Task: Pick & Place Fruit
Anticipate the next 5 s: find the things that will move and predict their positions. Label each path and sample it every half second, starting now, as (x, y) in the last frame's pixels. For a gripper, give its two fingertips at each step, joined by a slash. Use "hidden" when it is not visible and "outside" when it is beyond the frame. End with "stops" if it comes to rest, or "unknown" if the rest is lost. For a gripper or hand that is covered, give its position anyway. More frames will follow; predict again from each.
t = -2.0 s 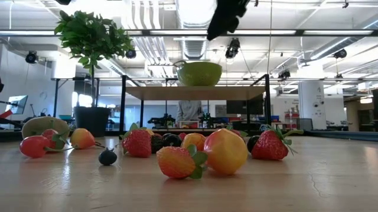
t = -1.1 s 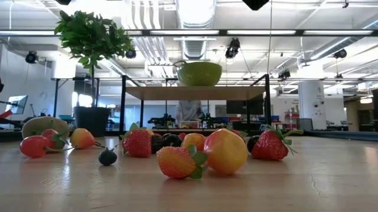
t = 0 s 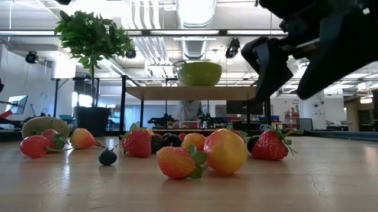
red strawberry: (270, 145) (270, 145) (275, 145) (285, 145) (263, 112) (218, 58) (202, 43) (204, 53) hidden hidden hidden
robot's right gripper: (297, 96)/(258, 100) (287, 143)/(252, 136) (289, 167)/(255, 157) (292, 164)/(272, 159) (291, 140)/(271, 137) (217, 49)/(208, 50) (191, 43)/(190, 44) (201, 61)/(203, 62) (205, 68)/(208, 69) (207, 70)/(211, 71) (208, 53)/(210, 55)

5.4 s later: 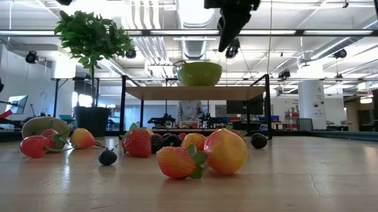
dark blackberry: (259, 141) (260, 141) (259, 141) (259, 141) (259, 141) (259, 141) (259, 141) (236, 95) (207, 38) (198, 37) hidden
robot's right gripper: (222, 49)/(221, 52) (244, 84)/(239, 85) (257, 123)/(248, 123) (257, 142)/(249, 141) (258, 149)/(252, 147) (256, 148)/(252, 147) (256, 148)/(252, 147) (241, 117)/(237, 118) (194, 7)/(193, 10) (193, 39)/(195, 41) (201, 66)/(203, 66)

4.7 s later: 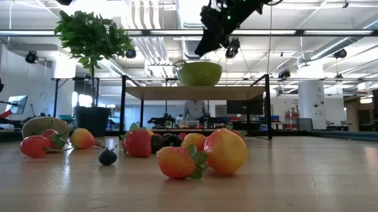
red strawberry: (232, 142) (232, 142) (232, 142) (232, 142) (232, 142) (232, 142) (232, 142) (232, 142) (232, 142) (233, 142) (239, 139)
robot's right gripper: (195, 53)/(197, 54) (203, 68)/(205, 69) (204, 69)/(207, 70) (202, 59)/(206, 61) (203, 28)/(202, 32) (220, 18)/(215, 23) (235, 32)/(225, 35) (244, 66)/(223, 68) (247, 116)/(218, 111) (251, 155)/(221, 144) (254, 154)/(236, 149)

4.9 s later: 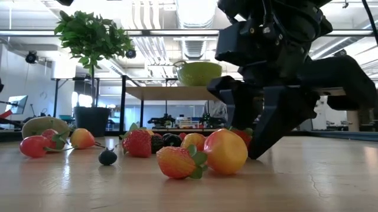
red strawberry: (238, 142) (244, 127) (250, 111) (232, 73) (199, 20) hidden hidden hidden hidden hidden hidden
robot's right gripper: (250, 157)/(230, 150) (267, 155)/(261, 154) (271, 150)/(270, 150) (233, 52)/(232, 52) (199, 16)/(199, 16) (195, 47)/(195, 47) (207, 71)/(207, 71) (208, 72)/(208, 72) (206, 62)/(208, 63) (205, 20)/(205, 23) outside

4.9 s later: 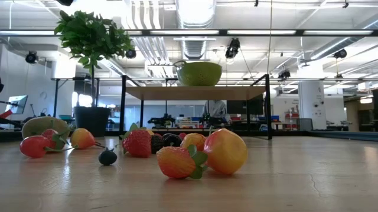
round yellow-red fruit: (226, 151) (226, 151) (226, 151) (226, 151) (226, 151) (224, 151) (223, 152) (226, 154) (227, 155) (232, 142) (217, 75)
orange-red strawberry: (179, 162) (179, 162) (179, 162) (179, 162) (179, 162) (177, 162) (171, 161) (163, 160) (163, 160) (161, 161) (159, 167)
robot's right gripper: outside outside (247, 20)/(225, 25) (259, 107)/(215, 102) (258, 151)/(203, 136) (254, 167)/(207, 152) (242, 163)/(210, 153) (266, 177)/(202, 159) (252, 179)/(203, 164) (246, 177)/(209, 166) (221, 86)/(195, 82)

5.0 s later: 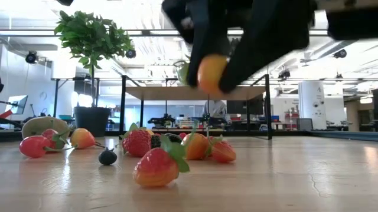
round yellow-red fruit: (217, 75) hidden (208, 18) (209, 51) (207, 62) hidden hidden hidden hidden hidden hidden
robot's right gripper: (221, 86)/(195, 82) outside (201, 22)/(201, 21) (204, 55)/(206, 55) (201, 62)/(206, 62) (201, 54)/(205, 55) (193, 34)/(194, 38) (195, 8)/(193, 13) outside outside outside/(204, 16)

